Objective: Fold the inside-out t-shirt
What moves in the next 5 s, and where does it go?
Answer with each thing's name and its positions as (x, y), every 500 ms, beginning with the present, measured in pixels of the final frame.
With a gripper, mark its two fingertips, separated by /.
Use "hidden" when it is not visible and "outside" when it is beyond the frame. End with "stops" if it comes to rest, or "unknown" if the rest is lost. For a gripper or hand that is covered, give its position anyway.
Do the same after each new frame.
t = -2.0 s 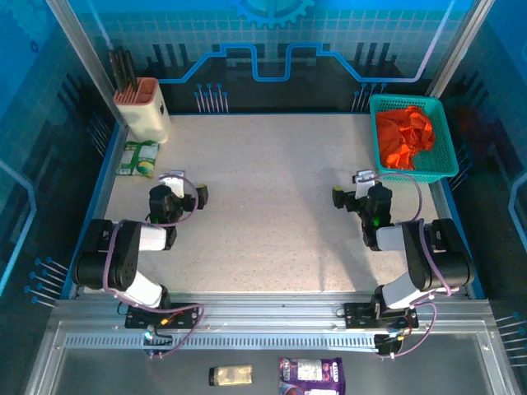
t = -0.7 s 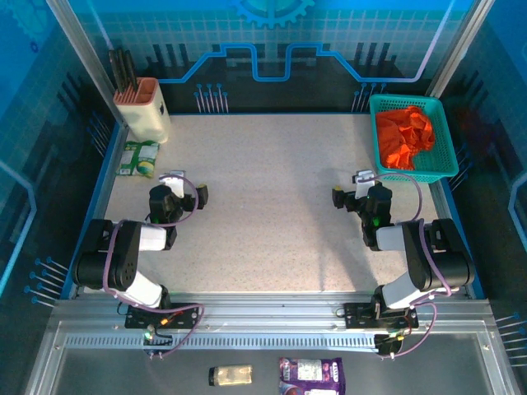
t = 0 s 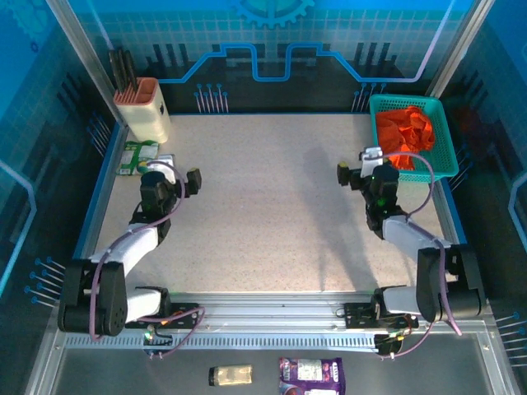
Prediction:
orange t-shirt: (403, 136) (403, 136) (403, 136) (356, 144) (297, 154) (271, 181) (288, 222) (289, 222) (289, 222) (285, 219) (236, 147)
robot's left gripper: (165, 172)/(193, 170) (157, 164)/(186, 156) (164, 180)/(193, 173) (176, 167)/(202, 159) (195, 158)/(219, 152) (191, 158)/(215, 152) (213, 186)/(232, 182) (221, 220)/(237, 217) (221, 223)/(231, 221) (223, 198)/(223, 198) (164, 99)/(164, 98)
robot's right gripper: (345, 164)/(374, 160) (387, 131)/(409, 141) (400, 154)/(400, 154) (399, 108)/(399, 108) (316, 80)/(316, 80) (312, 101)/(312, 101) (356, 178)/(357, 178) (355, 177)/(355, 178) (355, 177)/(356, 177) (353, 178)/(353, 178) (309, 121)/(310, 121)

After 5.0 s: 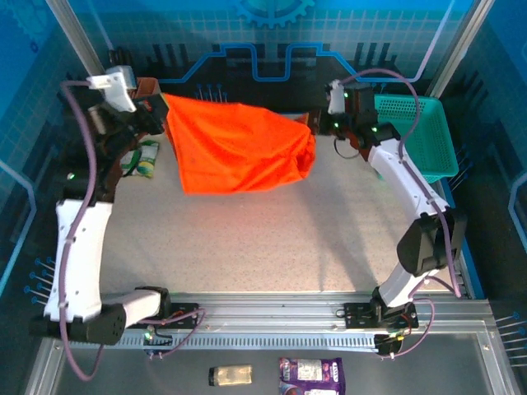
orange t-shirt: (236, 147) (263, 156) (273, 191) (272, 190) (271, 188) (269, 176) (279, 170) (290, 192) stops
robot's left gripper: (163, 98)/(164, 98) (245, 149)/(245, 149) (284, 180)/(284, 180) (279, 167)/(279, 167) (273, 161)/(274, 161) (225, 133)/(225, 133) (247, 147)/(248, 147) (291, 199)/(298, 203) (306, 245)/(312, 254) (296, 248)/(301, 259) (296, 247)/(296, 248)
robot's right gripper: (308, 119)/(309, 119) (325, 101)/(333, 103) (326, 175)/(338, 177) (282, 234)/(298, 231) (261, 230)/(273, 229) (300, 175)/(301, 175) (342, 174)/(343, 174) (350, 208)/(350, 208) (351, 206)/(351, 206) stops

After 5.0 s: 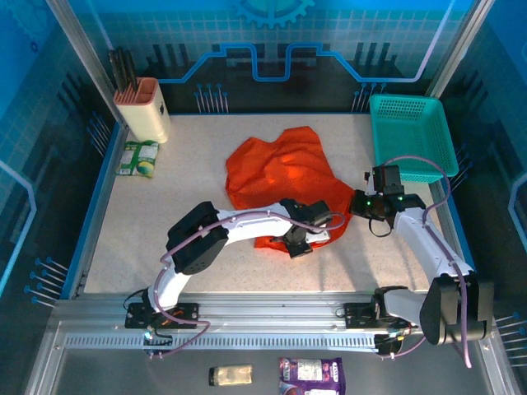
orange t-shirt: (287, 191) (289, 179) (290, 183) (292, 187) (292, 191) (296, 189) (301, 190) (300, 193) (296, 191) (293, 188) (277, 189)
robot's left gripper: (296, 247)/(296, 248) (299, 207)/(299, 207) (304, 216)/(304, 216) (304, 219)/(305, 220) (304, 221)/(304, 221) (303, 200)/(303, 200) (301, 190)/(301, 190) (296, 183)/(296, 183) (295, 182)/(295, 182) (295, 183)/(295, 183) (293, 178)/(293, 178)
robot's right gripper: (353, 205)/(354, 205) (357, 211)/(359, 211) (355, 209)/(363, 211) (344, 214)/(355, 216) (326, 229)/(333, 231) (309, 233)/(312, 233) (301, 226)/(302, 225) (299, 212)/(299, 211) (288, 192)/(289, 192) (275, 178)/(287, 176) (251, 186)/(271, 183)

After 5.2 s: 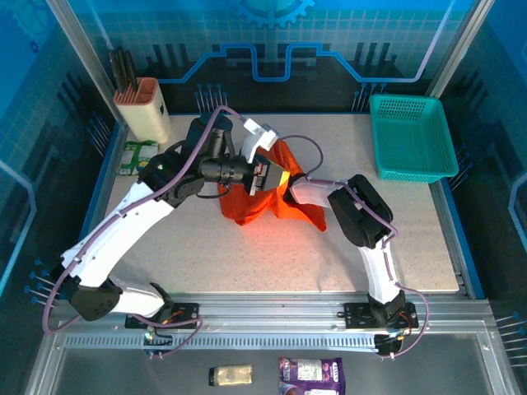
orange t-shirt: (268, 189) (282, 197) (291, 209) (298, 200) (304, 191) (294, 191) (274, 208) (270, 212) (270, 213) (269, 214) (273, 211)
robot's left gripper: (288, 175)/(288, 175) (256, 154)/(257, 154) (242, 180)/(242, 179) (250, 186)/(250, 186) (253, 186)/(253, 186) (219, 186)/(219, 186) (193, 199)/(194, 199) (234, 182)/(247, 181) (278, 195)/(292, 199) (269, 197)/(282, 201) (257, 198)/(258, 198)
robot's right gripper: (251, 189)/(271, 186) (287, 202)/(289, 202) (297, 196)/(297, 196) (294, 177)/(295, 177) (307, 163)/(307, 163) (343, 166)/(344, 166) (341, 213)/(342, 214) (321, 223)/(325, 224) (308, 201)/(325, 199) (306, 206)/(310, 206) (322, 196)/(323, 196)

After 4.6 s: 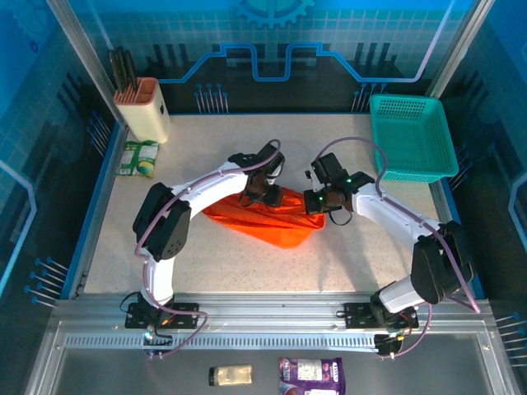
orange t-shirt: (269, 214) (274, 210) (268, 171) (267, 193) (266, 210) (265, 210) (266, 211) (268, 210) (270, 209) (265, 197) (265, 168)
robot's left gripper: (263, 200)/(275, 203) (259, 198)/(259, 198) (210, 150)/(210, 150) (226, 194)/(226, 193) (222, 194)/(231, 191) (233, 192)/(246, 193) (249, 201)/(262, 203) (251, 203)/(267, 206) (244, 199)/(256, 201) (230, 169)/(232, 169) (201, 115)/(205, 116)
robot's right gripper: (309, 206)/(310, 206) (322, 196)/(323, 196) (347, 166)/(348, 166) (338, 201)/(347, 203) (298, 207)/(313, 205) (307, 212)/(308, 212) (305, 188)/(306, 188) (303, 187)/(304, 187) (314, 180)/(314, 180) (326, 171)/(327, 171) (324, 121)/(324, 121)

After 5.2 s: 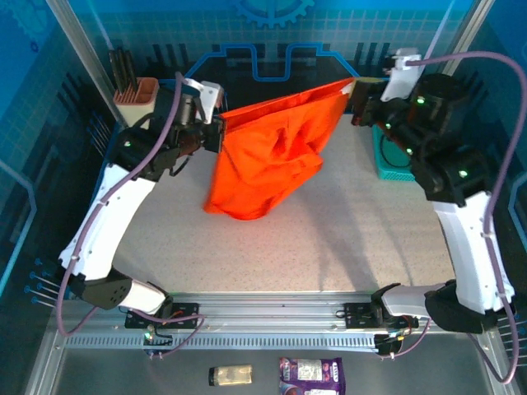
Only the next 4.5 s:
orange t-shirt: (268, 154) (170, 130) (193, 163) (216, 195) (239, 228) (239, 228) (239, 228) (243, 225) (254, 225) (265, 224)
robot's left gripper: (218, 123)/(218, 124) (165, 60)/(166, 60) (284, 148)/(287, 149) (278, 173)/(287, 175) (213, 204)/(223, 202) (212, 205)/(221, 202) (212, 206)/(222, 203) (211, 210)/(221, 207) (249, 225)/(258, 226) (244, 231)/(253, 234)
robot's right gripper: (357, 81)/(358, 81) (327, 112)/(327, 112) (335, 132)/(336, 132) (316, 168)/(321, 168) (271, 246)/(277, 246) (261, 268)/(270, 268) (257, 263)/(259, 263) (292, 233)/(293, 234) (318, 229)/(319, 229) (321, 230)/(322, 231)

